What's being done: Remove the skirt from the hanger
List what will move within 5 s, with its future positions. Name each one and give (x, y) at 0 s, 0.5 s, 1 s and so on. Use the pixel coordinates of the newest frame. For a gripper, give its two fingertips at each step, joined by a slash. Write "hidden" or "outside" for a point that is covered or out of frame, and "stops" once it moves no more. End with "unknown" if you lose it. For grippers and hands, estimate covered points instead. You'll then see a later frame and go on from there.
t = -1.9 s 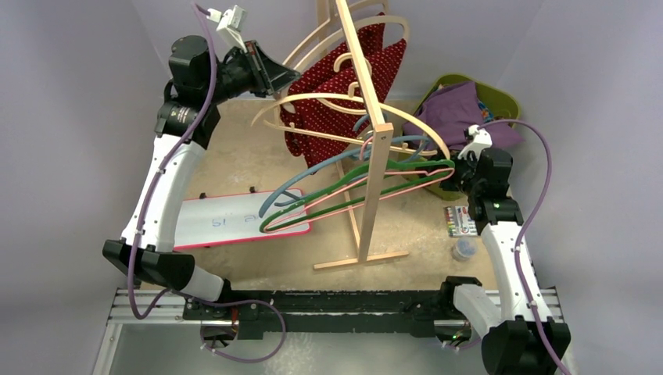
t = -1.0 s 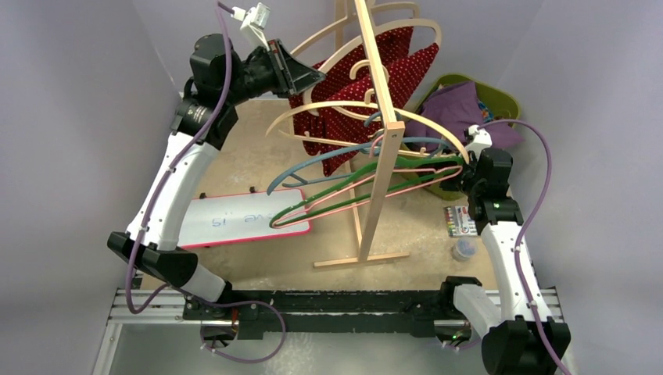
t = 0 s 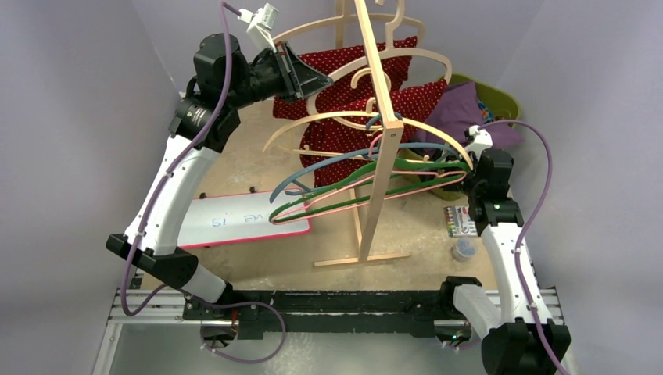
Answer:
red polka-dot skirt: (365, 131) (344, 138) (342, 143) (344, 141) (343, 141) (337, 144) (343, 141) (359, 162) (374, 165) (416, 173) (460, 139)
cream rounded hanger: (379, 79) (359, 95) (353, 89) (352, 91) (351, 92) (339, 97) (325, 92) (309, 106) (300, 113) (287, 121) (278, 127)
thin light wooden hanger: (368, 136) (379, 136) (375, 136) (377, 136) (377, 136) (377, 136) (375, 138) (368, 139) (382, 137) (374, 135) (374, 134)
robot's left gripper: (330, 79)/(331, 79) (320, 96)/(320, 96) (310, 97)/(311, 97) (311, 100)/(311, 100) (311, 100)/(312, 100) (298, 105)/(299, 105) (277, 99)/(278, 98) (262, 97)/(263, 96) (256, 107)/(257, 107) (245, 120)/(246, 120) (236, 133)/(237, 133)
robot's right gripper: (418, 169)/(444, 171) (408, 167)/(429, 170) (367, 176)/(378, 176) (342, 179)/(348, 180) (334, 169)/(334, 170) (344, 185)/(344, 185) (383, 184)/(383, 184) (418, 184)/(418, 184) (435, 172)/(435, 172) (473, 163)/(473, 163) (517, 86)/(517, 86)

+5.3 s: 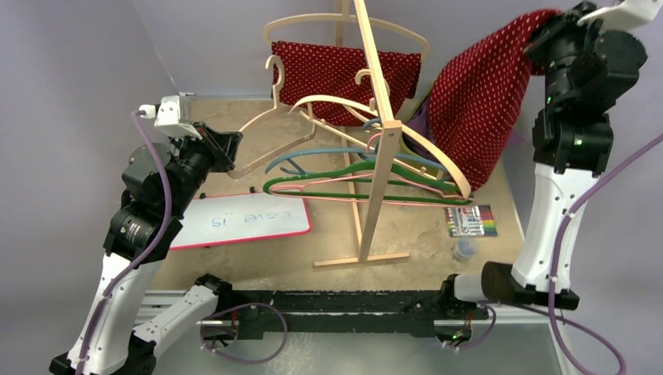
red polka-dot skirt: (481, 95) (461, 89) (459, 110) (456, 131) (448, 132) (451, 136) stops
cream rounded hanger: (273, 133) (277, 134) (279, 136) (280, 137) (278, 137) (278, 138) (267, 138) (255, 138) (294, 123) (332, 99) (356, 74)
thin light wooden hanger: (378, 135) (375, 134) (371, 131) (367, 127) (363, 130) (360, 136) (357, 138) stops
blue plastic hanger: (358, 166) (361, 166) (366, 169) (371, 171) (360, 170) (367, 169) (365, 171) (363, 173) stops
robot's left gripper: (237, 132)/(239, 132) (243, 131)/(244, 131) (246, 130)/(247, 130) (244, 132)/(245, 132) (241, 133)/(242, 133) (242, 133)/(243, 133) (240, 135)/(241, 135) (226, 136)/(228, 136) (260, 125)/(262, 125) (293, 93)/(294, 94) (296, 69)/(297, 70)
robot's right gripper: (546, 14)/(546, 14) outside (533, 11)/(533, 11) (478, 105)/(478, 105) (459, 138)/(468, 144) (485, 117)/(509, 132) (448, 109)/(468, 118) (440, 128)/(463, 138) (458, 113)/(489, 120) (452, 126)/(482, 132) (450, 129)/(481, 136)

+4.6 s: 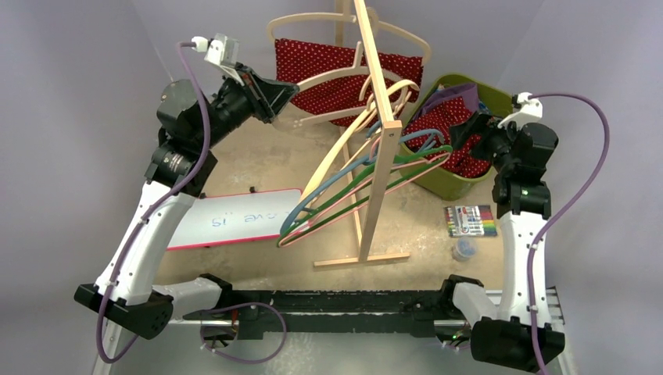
cream rounded hanger: (340, 89) (358, 73) (357, 76) (350, 91) (348, 92) (345, 94) (343, 97) (340, 104) (339, 116) (349, 131) (366, 127)
robot's left gripper: (295, 84)/(296, 85) (295, 66)/(296, 66) (294, 69)/(295, 69) (300, 79)/(301, 80) (293, 85)/(294, 85) (289, 99)/(290, 99) (290, 90)/(291, 91) (282, 100)/(283, 101) (283, 115)/(284, 115) (288, 139)/(289, 141) (276, 139)/(288, 146)

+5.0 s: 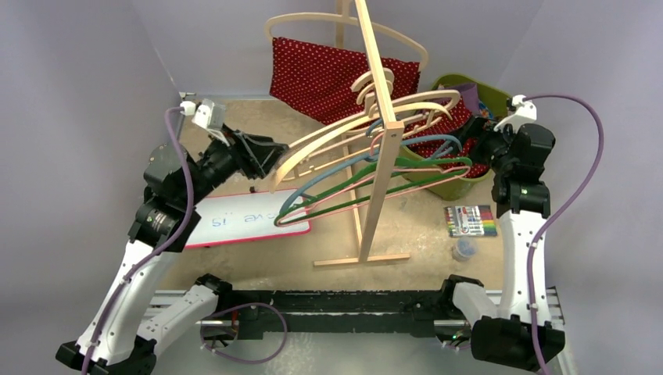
red polka-dot skirt: (343, 83) (343, 83) (344, 83) (353, 84) (363, 85) (368, 82) (362, 80) (359, 78) (361, 82) (364, 87) (374, 88)
cream rounded hanger: (347, 33) (348, 33) (348, 33) (354, 34) (362, 34) (363, 35) (356, 36) (352, 38) (359, 39) (366, 41) (375, 41)
pink-framed whiteboard: (233, 220) (233, 220) (233, 220) (229, 216) (224, 211) stops
robot's left gripper: (272, 138)/(285, 144) (229, 144)/(254, 138) (228, 73)/(258, 61) (262, 22)/(284, 23) (285, 24)/(297, 26) (301, 50)/(315, 55) (306, 56)/(320, 59) (326, 75)/(330, 76) (337, 81)/(339, 81) (345, 80)/(347, 80) (338, 83)/(340, 84)
robot's right gripper: (448, 134)/(477, 140) (439, 151)/(467, 154) (427, 158)/(453, 159) stops

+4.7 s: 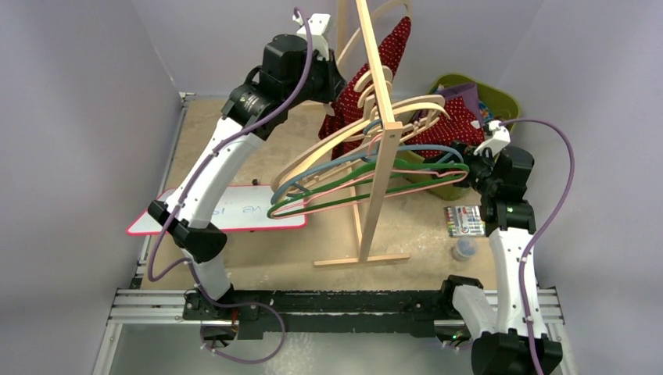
red polka-dot skirt: (365, 88) (383, 88) (401, 88) (419, 88) (427, 81) (437, 83) (454, 98) (429, 106) (416, 114) (405, 117) (402, 116)
cream rounded hanger: (360, 133) (365, 133) (369, 133) (373, 133) (379, 135) (389, 138) (387, 139) (382, 138) stops
cream rounded hanger: (367, 41) (382, 40) (397, 38) (412, 36) (416, 26) (432, 23) (439, 46) (409, 56) (396, 69) (378, 74) (369, 72)
thin light wooden hanger: (362, 141) (364, 140) (366, 138) (369, 137) (375, 140) (377, 147) (380, 147) (375, 139) stops
robot's left gripper: (343, 81)/(344, 82) (347, 80)/(349, 80) (371, 78)/(373, 77) (388, 79)/(389, 79) (387, 69)/(387, 67) (400, 72)/(401, 71) (410, 86)/(411, 85) (379, 91)/(380, 90) (363, 98)/(364, 97) (344, 103)/(345, 102) (343, 104)/(343, 103)
robot's right gripper: (426, 161)/(452, 164) (425, 161)/(451, 164) (425, 162)/(450, 165) (425, 162)/(450, 165) (424, 161)/(449, 164) (423, 161)/(448, 164) (423, 161)/(448, 164) (423, 162)/(449, 165) (427, 160)/(453, 163) (422, 157)/(446, 162) (407, 159)/(420, 169)

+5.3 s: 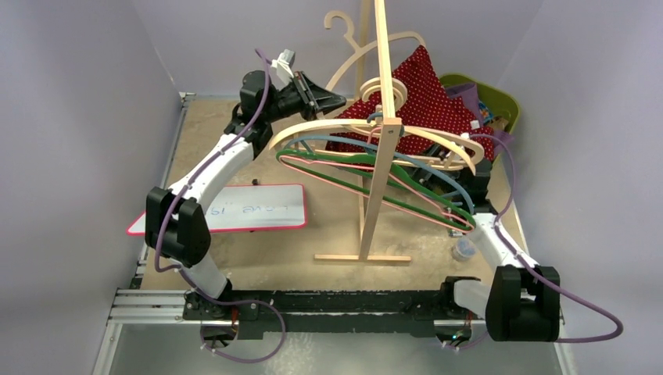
red polka-dot skirt: (406, 114) (410, 114) (407, 116) (385, 131) (374, 123) (385, 141) (437, 153) (479, 127) (467, 101) stops
cream rounded hanger: (373, 68) (381, 68) (381, 71) (362, 80) (338, 75) (311, 82) (283, 88) (270, 99) (261, 101) stops
green plastic hanger: (376, 182) (376, 180) (371, 180) (375, 180) (411, 195) (384, 188) (366, 186) stops
pink wire hanger: (377, 186) (377, 184) (373, 184) (376, 185) (408, 201) (379, 189) (368, 189) stops
robot's left gripper: (344, 100)/(344, 99) (351, 103)/(351, 102) (351, 106)/(351, 105) (342, 112)/(343, 111) (318, 114)/(319, 114) (305, 118)/(307, 118) (271, 127)/(272, 127) (265, 136)/(267, 136) (254, 140)/(255, 140) stops
robot's right gripper: (392, 163)/(402, 174) (372, 157)/(376, 172) (368, 157)/(372, 168) (377, 164)/(377, 164) (435, 157)/(436, 157) (453, 157)/(453, 157) (477, 110)/(477, 110) (544, 21)/(544, 21) outside outside (517, 9)/(517, 9)

